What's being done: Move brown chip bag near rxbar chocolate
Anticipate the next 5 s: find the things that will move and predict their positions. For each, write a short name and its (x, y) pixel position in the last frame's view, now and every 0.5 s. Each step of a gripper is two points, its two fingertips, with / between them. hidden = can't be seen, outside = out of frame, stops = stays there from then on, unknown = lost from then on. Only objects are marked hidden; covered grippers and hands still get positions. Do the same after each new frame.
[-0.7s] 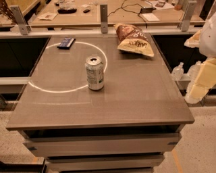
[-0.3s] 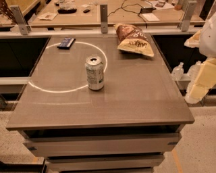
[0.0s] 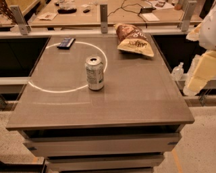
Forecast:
robot gripper with yellow fingers: (190, 94)/(186, 89) (189, 74)/(183, 71) (185, 57)/(182, 53) (173, 47)/(171, 44) (164, 44)/(162, 41) (157, 44)/(155, 41) (149, 44)/(147, 41) (140, 48)/(139, 45) (132, 53)/(130, 50) (131, 52)/(130, 49) (130, 49)/(129, 46)

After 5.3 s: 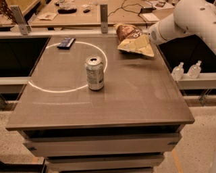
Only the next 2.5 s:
brown chip bag: (133, 40) (132, 40) (130, 40) stops
robot gripper with yellow fingers: (128, 49)/(127, 46) (130, 49)/(129, 45) (132, 48)/(130, 45) (134, 47)/(132, 43) (134, 42)/(132, 39) (133, 38)/(132, 35)

